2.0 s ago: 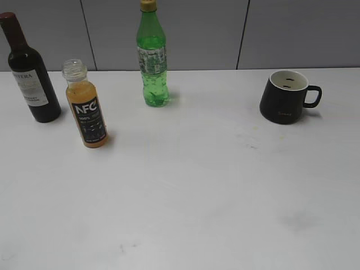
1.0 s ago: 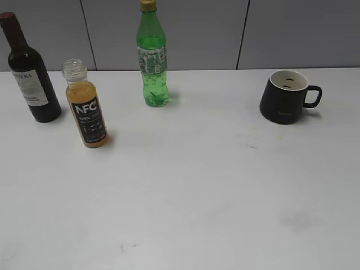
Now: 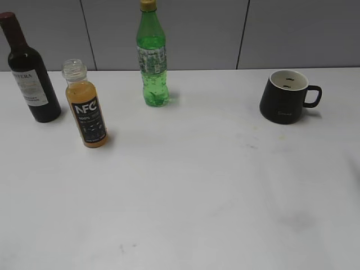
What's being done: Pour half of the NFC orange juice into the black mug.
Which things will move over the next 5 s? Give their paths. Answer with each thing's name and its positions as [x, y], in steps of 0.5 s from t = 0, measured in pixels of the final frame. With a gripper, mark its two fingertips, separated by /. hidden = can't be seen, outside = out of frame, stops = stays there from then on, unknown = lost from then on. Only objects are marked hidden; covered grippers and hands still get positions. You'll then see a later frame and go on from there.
robot's right gripper: outside [353, 65]/outside [341, 122]/outside [338, 115]/outside [328, 107]/[358, 110] [320, 102]/[349, 104] [323, 100]/[352, 102] [318, 97]/[346, 98] [316, 94]/[343, 96] [321, 92]/[326, 92] [323, 91]/[324, 91]

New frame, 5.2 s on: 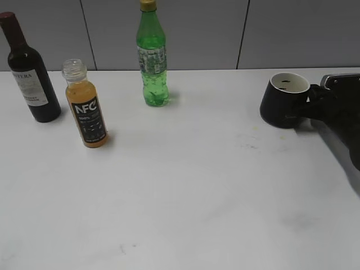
black mug: [287, 100] [283, 83] [214, 97] [181, 134] [162, 158] [162, 163] [162, 164] [161, 161] stops
robot's right gripper: [323, 91]/[324, 91] [322, 72]/[323, 72] [247, 76]/[249, 76] [193, 107]/[194, 107] [194, 128]/[195, 127] [194, 131]/[195, 131] [192, 132]/[197, 129] [194, 152]/[214, 144] [205, 158]/[232, 146] [223, 133]/[254, 120] [230, 192]/[264, 172]

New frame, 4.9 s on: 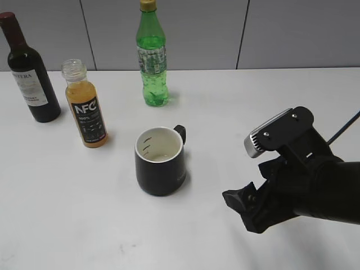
robot's right gripper: [228, 187]/[262, 168] [266, 219]/[301, 194] outside outside outside stops

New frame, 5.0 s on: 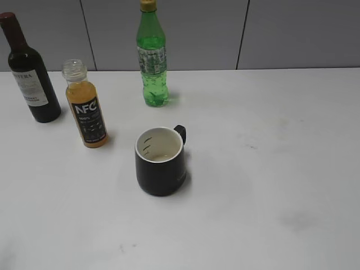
NFC orange juice bottle: [85, 105] [85, 105] [85, 105] [85, 105] [85, 105] [85, 105] [85, 105] [86, 105] [87, 106] [88, 89] [95, 89]
robot's left gripper: outside outside [22, 73]/[57, 85] [53, 99]/[83, 109] [63, 116]/[94, 127] [74, 113]/[103, 121] [81, 109]/[108, 116] [88, 105]/[110, 112] [92, 106]/[111, 113] [94, 88]/[114, 98] [101, 88]/[118, 105]

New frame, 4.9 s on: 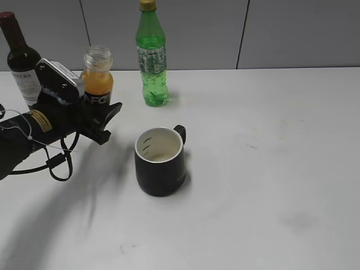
NFC orange juice bottle: [96, 91] [95, 80] [91, 71] [96, 74] [100, 78] [103, 84] [105, 88] [106, 87] [109, 87] [112, 92] [112, 90]
robot's left gripper: [100, 88]/[118, 105] [99, 77]/[117, 94] [96, 68]/[115, 86] [99, 70]/[117, 89] [101, 69]/[117, 91] [105, 70]/[117, 93] [109, 72]/[119, 96] [109, 66]/[119, 91] [112, 67]/[121, 91] [114, 71]/[122, 95] [114, 65]/[122, 89]

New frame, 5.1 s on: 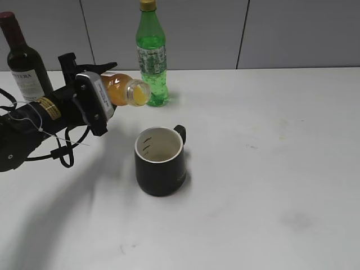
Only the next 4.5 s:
NFC orange juice bottle: [112, 89] [114, 91] [116, 91] [117, 92] stops

